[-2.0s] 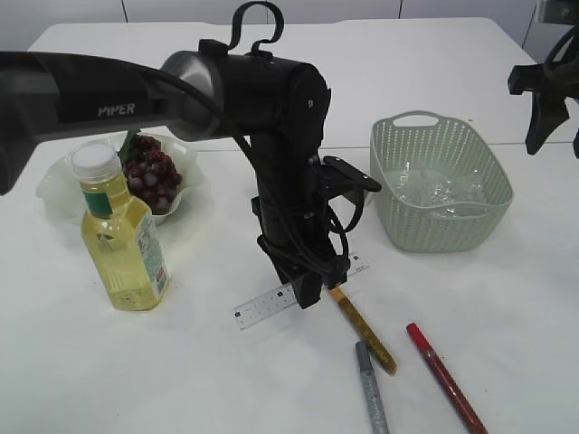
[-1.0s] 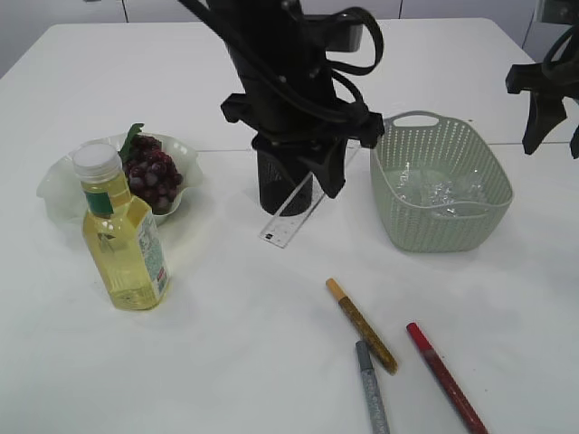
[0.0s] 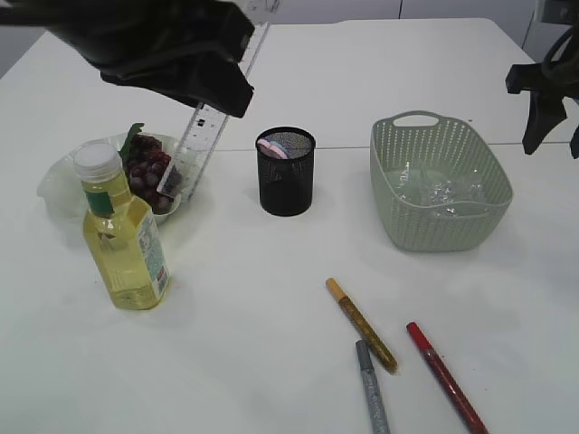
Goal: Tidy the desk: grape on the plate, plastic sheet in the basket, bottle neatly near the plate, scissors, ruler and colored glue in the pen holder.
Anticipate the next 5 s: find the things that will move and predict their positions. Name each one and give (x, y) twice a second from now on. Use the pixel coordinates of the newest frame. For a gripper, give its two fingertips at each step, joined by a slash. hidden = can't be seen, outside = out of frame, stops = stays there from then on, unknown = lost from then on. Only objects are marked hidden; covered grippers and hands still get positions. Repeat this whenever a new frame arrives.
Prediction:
clear plastic ruler: (219, 99) (244, 81) (269, 63) (289, 50) (290, 59) (290, 67) (291, 80) (291, 79) (291, 78) (289, 107) (285, 157)
robot's left gripper: (214, 97)/(242, 101) (239, 91)/(261, 97) (262, 53)/(282, 56) (279, 30)/(298, 33) (284, 52)/(302, 54) (288, 77)/(305, 80) (289, 88)/(306, 91) (290, 85)/(306, 89) (289, 85)/(308, 89) (286, 89)/(309, 94) (285, 89)/(310, 94)

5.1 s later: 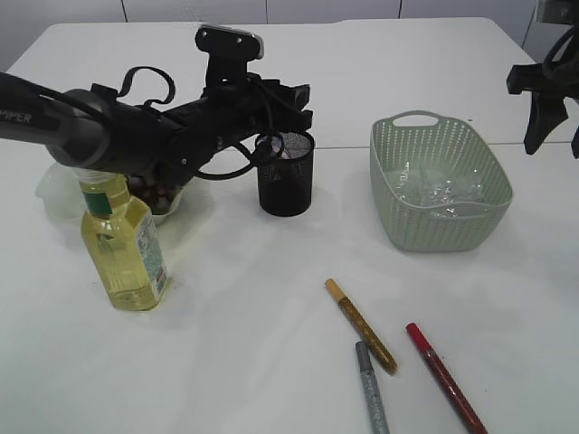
robot's left gripper: (285, 88)/(310, 93) (276, 53)/(302, 59) (243, 73)/(271, 80) (224, 79)/(256, 86) (156, 83)/(191, 91) (105, 76)/(144, 82) (73, 62)/(112, 67) (56, 103)/(94, 108) (61, 105)/(99, 110) (72, 110)/(109, 112) (74, 111)/(110, 113)
robot's right gripper: (532, 148)/(573, 151) (532, 148)/(573, 151) (532, 148)/(573, 150) (531, 149)/(572, 150) (503, 145)/(542, 151) (459, 135)/(499, 136) (424, 142)/(463, 141) (389, 168)/(429, 165) (438, 308)/(480, 301) (448, 351)/(491, 343) (444, 346)/(485, 339)

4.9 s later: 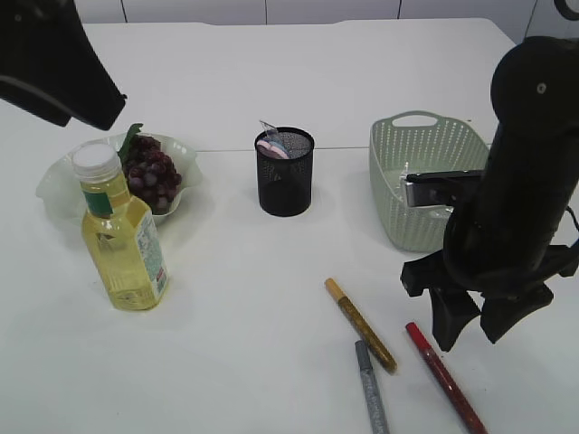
red glitter glue pen: (447, 381) (447, 381) (447, 381) (447, 381) (447, 381) (447, 381) (447, 381) (447, 380) (449, 379) (449, 379) (445, 348)
robot's right gripper: (444, 346)/(485, 339) (421, 329)/(461, 323) (420, 367)/(457, 361) (426, 370)/(461, 362) (426, 369)/(460, 361) (423, 365)/(457, 357) (426, 374)/(459, 365) (429, 370)/(455, 363) (429, 370)/(451, 364) (436, 367)/(445, 365) (430, 340)/(438, 338)

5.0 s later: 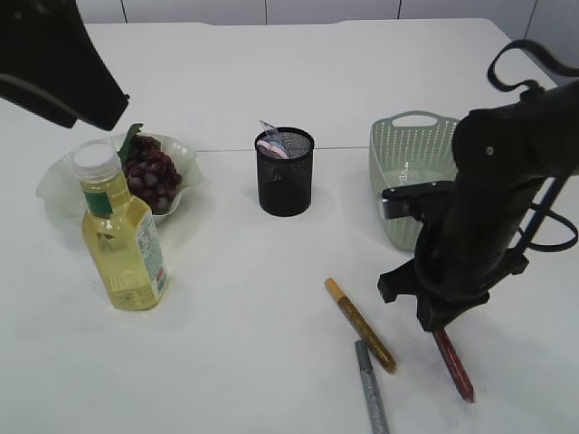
red glitter glue pen: (444, 345) (441, 267) (405, 155) (360, 88) (315, 63) (300, 83) (300, 128) (299, 166) stops
robot's right gripper: (428, 332)/(436, 330) (429, 253)/(437, 251) (398, 136)/(406, 134) (353, 75)/(361, 72) (310, 51)/(317, 48) (297, 79)/(303, 77) (291, 93)/(310, 87) (296, 102)/(319, 98) (331, 98)/(354, 96) (360, 173)/(382, 167) (344, 244)/(365, 237)

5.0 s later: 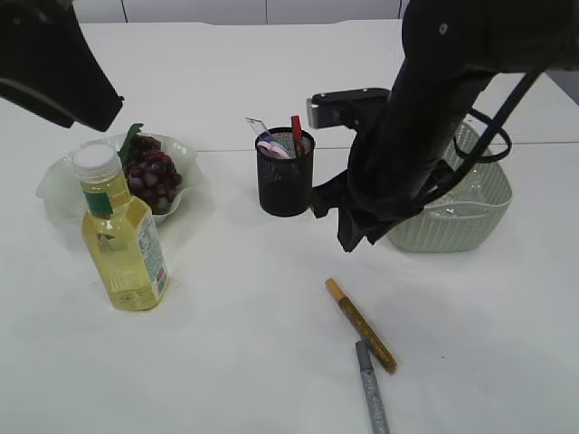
gold glitter glue pen: (361, 325) (361, 325) (361, 325) (361, 325) (361, 325) (362, 325) (363, 325) (355, 308) (347, 264) (346, 219) (319, 133)
robot's right gripper: (344, 244)/(365, 237) (339, 277)/(358, 270) (335, 300)/(354, 293) (337, 308)/(359, 299) (341, 317)/(363, 308) (341, 322)/(364, 313) (349, 319)/(358, 316) (348, 311)/(352, 309) (337, 257)/(340, 256) (339, 215)/(343, 214) (310, 103)/(314, 102)

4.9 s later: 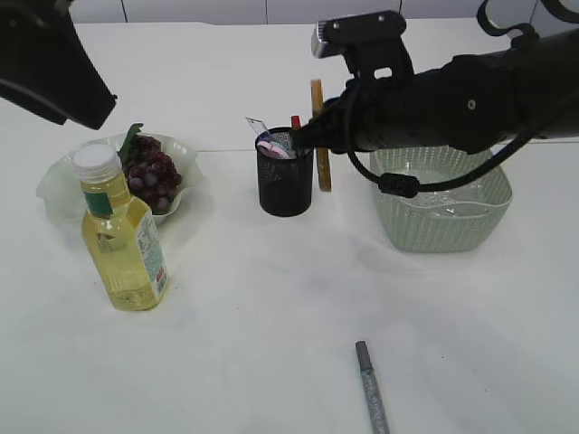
gold glitter glue pen: (321, 135) (312, 126) (303, 117) (293, 108) (295, 132) (297, 158) (298, 165) stops
robot's right gripper: (316, 131)/(320, 129) (290, 76)/(294, 75) (285, 78)/(289, 77) (290, 99)/(293, 98) (286, 115)/(306, 110) (286, 99)/(308, 94) (300, 130)/(324, 125) (345, 204)/(371, 198) (407, 298)/(437, 290) (385, 337)/(418, 338) (356, 365)/(388, 361)

